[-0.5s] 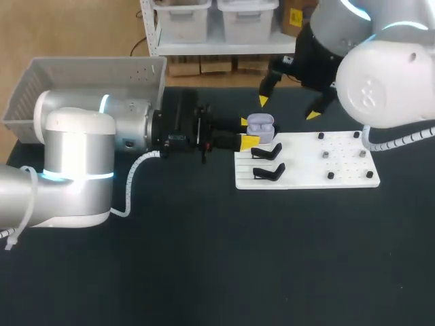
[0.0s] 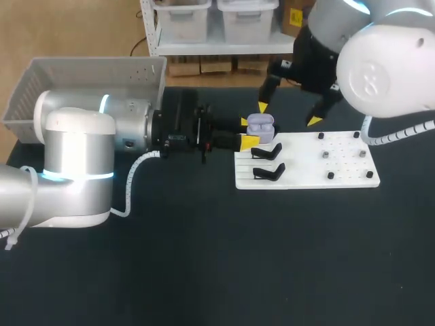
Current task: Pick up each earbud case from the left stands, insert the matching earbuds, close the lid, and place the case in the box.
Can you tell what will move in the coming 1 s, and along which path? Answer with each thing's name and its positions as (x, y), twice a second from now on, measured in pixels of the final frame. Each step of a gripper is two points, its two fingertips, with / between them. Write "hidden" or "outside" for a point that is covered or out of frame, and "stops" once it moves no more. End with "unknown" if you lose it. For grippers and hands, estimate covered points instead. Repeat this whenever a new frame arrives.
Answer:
robot's right gripper: (265, 112)/(307, 123) (263, 119)/(305, 130) (274, 101)/(315, 110)

